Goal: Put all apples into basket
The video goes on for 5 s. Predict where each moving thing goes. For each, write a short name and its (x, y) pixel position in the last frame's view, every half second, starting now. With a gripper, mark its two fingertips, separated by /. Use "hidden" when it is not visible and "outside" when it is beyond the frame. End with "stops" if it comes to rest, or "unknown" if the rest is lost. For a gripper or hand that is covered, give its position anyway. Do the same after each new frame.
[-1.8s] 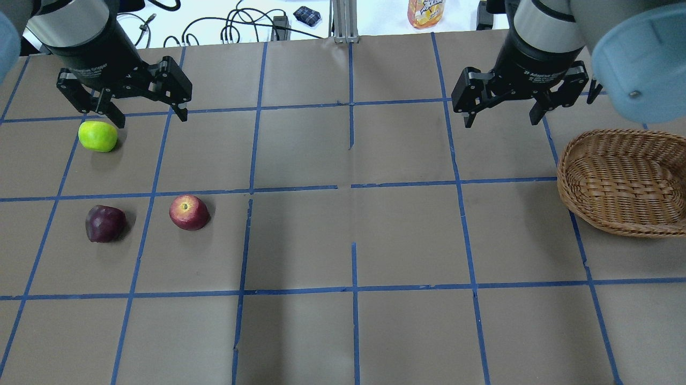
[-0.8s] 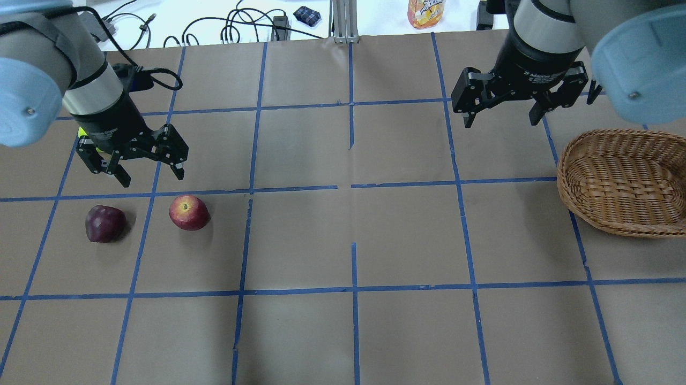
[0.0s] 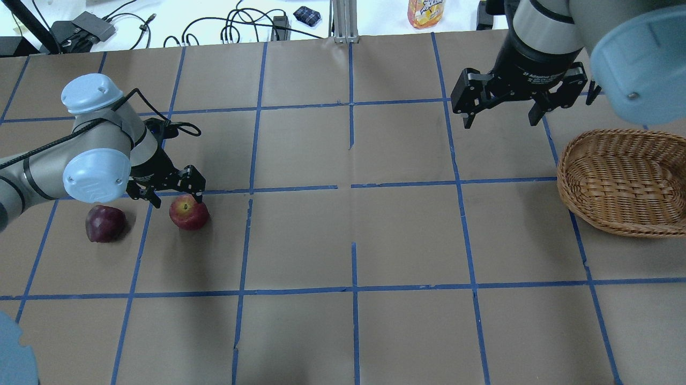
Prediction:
red apple: (190, 213) (190, 210) (208, 199) (305, 183) (350, 185) (359, 184) (361, 182) (361, 182) (361, 183) (361, 184) (365, 177)
dark purple apple: (106, 224) (106, 224) (106, 224) (106, 224) hidden hidden (106, 224) (106, 223) (107, 222) (108, 221) (126, 205)
robot's left gripper: (162, 205)/(200, 200) (174, 212)/(209, 207) (188, 199)/(218, 193) (290, 185)/(318, 171) (341, 190)/(368, 176) (316, 158)/(352, 143) (199, 134)/(240, 129) (99, 166)/(138, 170) (75, 203)/(106, 207) (96, 220)/(126, 225) (101, 204)/(127, 209)
robot's right gripper: (468, 123)/(528, 121) (468, 123)/(528, 121) (468, 124)/(528, 122) (468, 124)/(527, 123) (468, 124)/(527, 122) (468, 124)/(528, 122) (449, 127)/(499, 127) (365, 144)/(407, 148) (344, 168)/(383, 172) (343, 179)/(380, 182) (344, 176)/(375, 178)

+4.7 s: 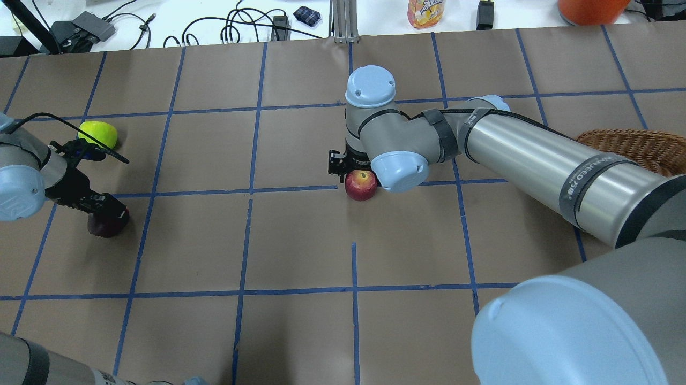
red apple: (361, 184) (368, 171) (486, 144) (564, 147) (627, 161) (673, 172) (670, 176) (668, 179) stops
dark purple apple: (108, 220) (142, 192) (254, 170) (307, 166) (339, 167) (363, 167) stops
robot's left gripper: (99, 214)/(126, 219) (125, 187)/(152, 191) (243, 164)/(273, 157) (318, 169)/(348, 159) (326, 164)/(361, 154) (279, 137)/(315, 126) (157, 131)/(192, 129) (74, 109)/(108, 119) (69, 124)/(99, 133) (83, 132)/(112, 137) (89, 126)/(115, 129)
robot's right gripper: (343, 179)/(378, 181) (350, 169)/(381, 171) (454, 137)/(487, 134) (577, 151)/(611, 144) (638, 155)/(672, 147) (661, 174)/outside (653, 168)/outside (555, 148)/(594, 137) (425, 134)/(468, 136) (367, 150)/(406, 156) (348, 164)/(385, 169)

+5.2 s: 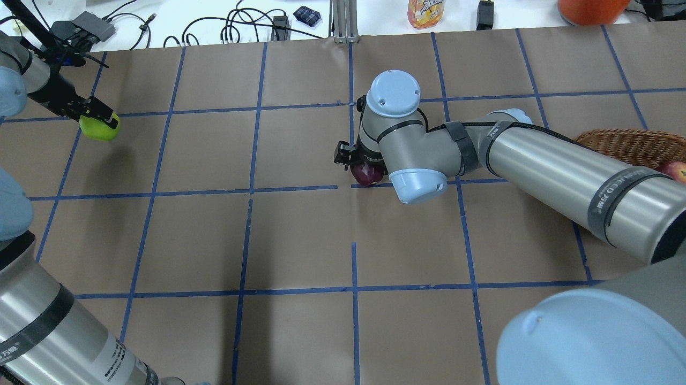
dark purple apple: (368, 168) (371, 165) (395, 158) (474, 156) (575, 165) (632, 172) (632, 176) (631, 180) (631, 180) hidden hidden
green apple: (100, 125) (150, 126) (217, 127) (301, 140) (332, 158) (337, 166) stops
robot's left gripper: (89, 123)/(115, 125) (123, 121)/(149, 114) (208, 132)/(235, 118) (289, 143)/(319, 132) (321, 160)/(353, 155) (317, 167)/(352, 159) (278, 129)/(317, 116) (169, 115)/(217, 111) (122, 122)/(178, 117) (123, 118)/(178, 109) (127, 119)/(182, 108)
robot's right gripper: (347, 166)/(384, 170) (348, 164)/(384, 168) (369, 153)/(403, 156) (453, 150)/(491, 149) (555, 165)/(594, 160) (622, 170)/(659, 164) (626, 167)/(665, 158) (555, 152)/(594, 144) (423, 145)/(464, 147) (343, 155)/(383, 156) (320, 165)/(357, 166)

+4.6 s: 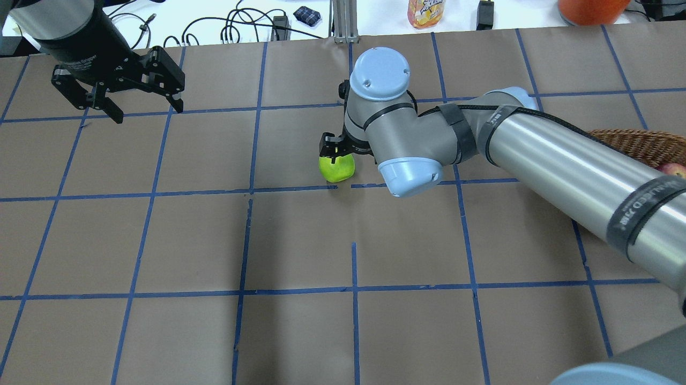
green apple: (337, 165) (337, 165) (337, 165) (354, 155) (435, 152) (545, 153) (606, 161) (593, 168) stops
robot's left gripper: (124, 119)/(179, 109) (127, 119)/(182, 109) (129, 120)/(183, 110) (134, 121)/(189, 110) (134, 121)/(189, 110) (136, 120)/(191, 109) (140, 121)/(195, 109) (144, 122)/(199, 109) (142, 121)/(197, 109) stops
robot's right gripper: (335, 159)/(375, 160) (319, 165)/(356, 166) (319, 166)/(354, 167) (325, 158)/(360, 159) (423, 144)/(460, 140) (535, 157)/(573, 146) (589, 170)/(625, 160) (596, 168)/(634, 157) (618, 150)/(661, 142) (568, 133)/(624, 136) (468, 127)/(528, 130)

